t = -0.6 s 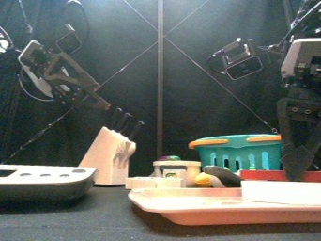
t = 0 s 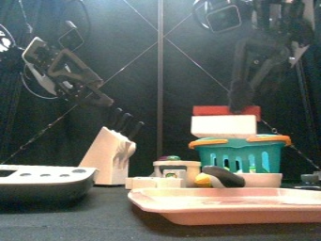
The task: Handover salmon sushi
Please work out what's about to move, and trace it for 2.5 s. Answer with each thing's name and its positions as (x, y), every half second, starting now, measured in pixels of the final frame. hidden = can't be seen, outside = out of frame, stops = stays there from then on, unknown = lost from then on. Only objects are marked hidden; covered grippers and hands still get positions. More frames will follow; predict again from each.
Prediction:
toy salmon sushi: (226, 122) (179, 86) (170, 87) (166, 89) stops
robot's left gripper: (90, 82) (107, 73) (127, 72) (141, 79) stops
robot's right gripper: (241, 88) (200, 62) (190, 63) (188, 66) stops

